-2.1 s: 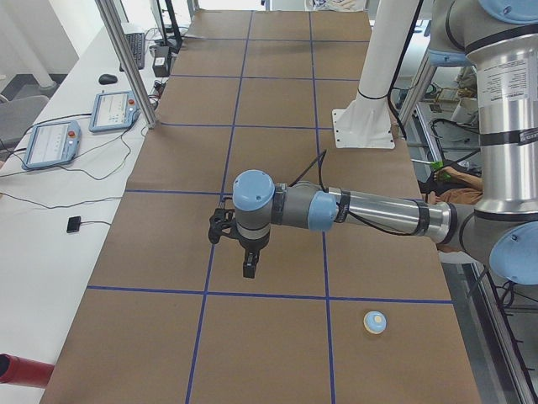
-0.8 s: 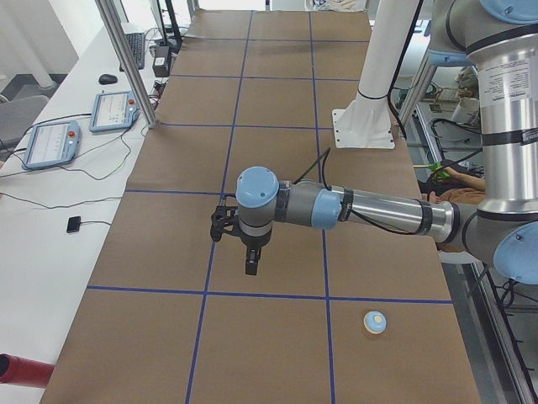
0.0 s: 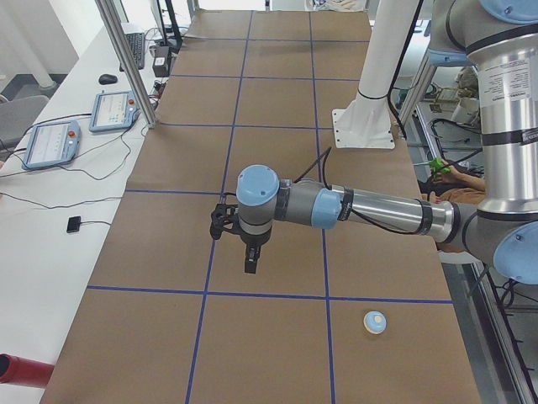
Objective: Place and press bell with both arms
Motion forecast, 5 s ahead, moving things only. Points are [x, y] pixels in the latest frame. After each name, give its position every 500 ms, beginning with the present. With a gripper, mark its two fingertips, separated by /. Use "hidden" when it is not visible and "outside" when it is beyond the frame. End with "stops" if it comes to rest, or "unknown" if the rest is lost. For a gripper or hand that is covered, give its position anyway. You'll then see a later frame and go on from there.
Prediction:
robot's left gripper: [252, 269]/[257, 240] [260, 276]/[264, 247] [277, 287]/[282, 259] [305, 310]/[310, 282] [343, 322]/[346, 294] [356, 326]/[357, 298] [361, 328]/[363, 301] [364, 330]/[368, 303] [366, 331]/[370, 305] [369, 334]/[373, 308] [370, 335]/[374, 309]
robot's right gripper: [267, 6]/outside [268, 8]/[266, 2] [269, 12]/[267, 6] [269, 13]/[267, 8] stops

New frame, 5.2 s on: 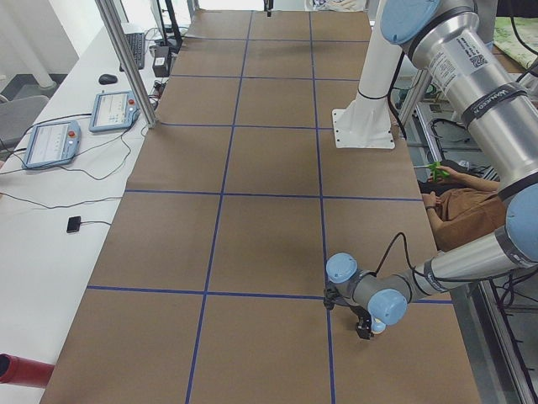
small blue bell: [375, 322] [375, 322] [375, 322] [366, 305] [354, 283] [334, 259] [291, 227] [270, 183] [253, 144] [258, 135] [262, 125]
robot's left gripper: [370, 335]/[375, 309] [372, 335]/[376, 310] [373, 333]/[377, 313] [384, 324]/[387, 305] [375, 299]/[380, 281] [331, 267]/[338, 251] [284, 235]/[290, 220] [251, 188]/[257, 175] [250, 150]/[254, 139] [255, 129]/[257, 121] [261, 127]/[263, 119]

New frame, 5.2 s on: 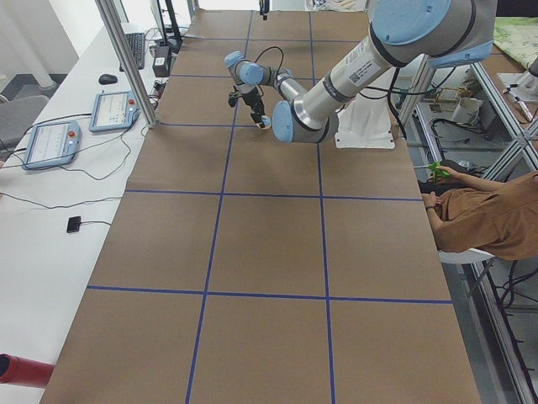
robot's left gripper: [263, 128]/[265, 121] [266, 129]/[268, 122] [267, 129]/[269, 122] [267, 129]/[270, 120] [252, 119]/[255, 107] [238, 127]/[240, 113] [235, 158]/[240, 141] [238, 181]/[244, 163] stops
robot's right gripper: [266, 20]/[262, 15] [266, 20]/[263, 15] [266, 20]/[263, 15] [266, 20]/[262, 15] [259, 21]/[256, 16] [246, 42]/[246, 35] [255, 80]/[255, 74] [262, 106]/[262, 106] [266, 115]/[266, 115] [268, 118]/[268, 118] [269, 120]/[269, 120]

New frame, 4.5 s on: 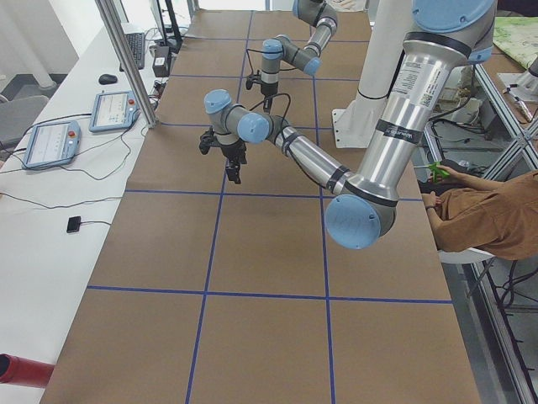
robot's left gripper: [238, 183]/[244, 165] [238, 183]/[244, 165] [238, 182]/[243, 164] [234, 186]/[240, 167] [226, 217]/[236, 196] [222, 253]/[235, 228] [219, 276]/[232, 249] stops
robot's right gripper: [268, 118]/[268, 118] [269, 120]/[269, 120] [268, 117]/[268, 117] [258, 80]/[258, 80] [253, 42]/[253, 42] [261, 19]/[261, 19] [267, 12]/[267, 8] stops

